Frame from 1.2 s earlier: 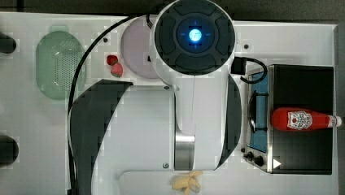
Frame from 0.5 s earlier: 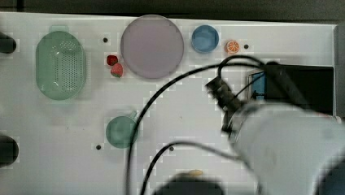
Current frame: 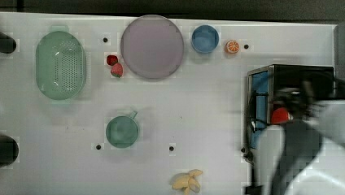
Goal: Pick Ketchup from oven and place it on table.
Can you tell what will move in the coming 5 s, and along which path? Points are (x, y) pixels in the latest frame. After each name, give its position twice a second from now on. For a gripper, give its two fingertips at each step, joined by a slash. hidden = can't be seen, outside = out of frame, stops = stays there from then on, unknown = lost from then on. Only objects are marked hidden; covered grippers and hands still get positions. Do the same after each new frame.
red ketchup bottle: (304, 119) (304, 119) (304, 119) hidden hidden hidden (189, 95) (189, 103) (188, 108) (188, 108) hidden
gripper: (298, 135)/(288, 102) (326, 137)/(327, 105) (298, 138)/(297, 112) (302, 129)/(302, 108) (271, 89)/(264, 66) (168, 94)/(154, 79) (184, 107)/(173, 92) (188, 115)/(177, 102) (189, 112)/(175, 93) (200, 82)/(180, 51) (199, 110)/(176, 79)

